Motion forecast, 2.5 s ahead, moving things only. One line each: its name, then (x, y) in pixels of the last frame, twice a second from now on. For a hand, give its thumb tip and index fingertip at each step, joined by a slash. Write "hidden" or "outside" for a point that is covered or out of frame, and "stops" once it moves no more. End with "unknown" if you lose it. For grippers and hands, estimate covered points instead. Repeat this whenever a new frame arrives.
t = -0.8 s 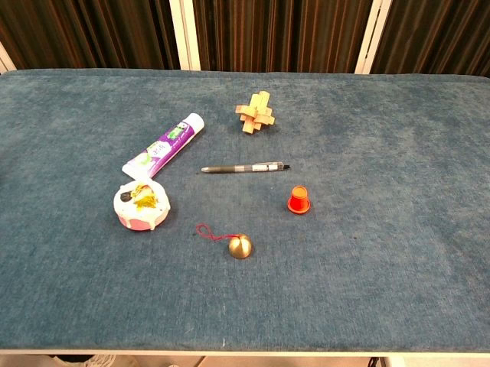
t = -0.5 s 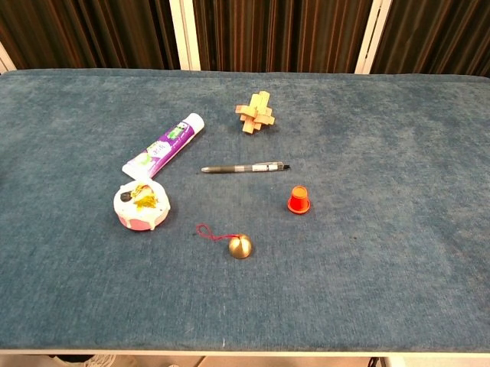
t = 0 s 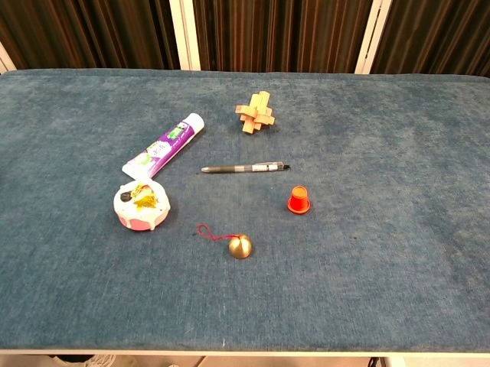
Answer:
red plastic capsule cup: (299, 200) (299, 200) (299, 200) (297, 199) (279, 162) (247, 89)
five-fingered robot hand: outside outside (316, 197)/(294, 174) (303, 204)/(289, 189) (279, 169)/(271, 157) (247, 96)/(238, 83)

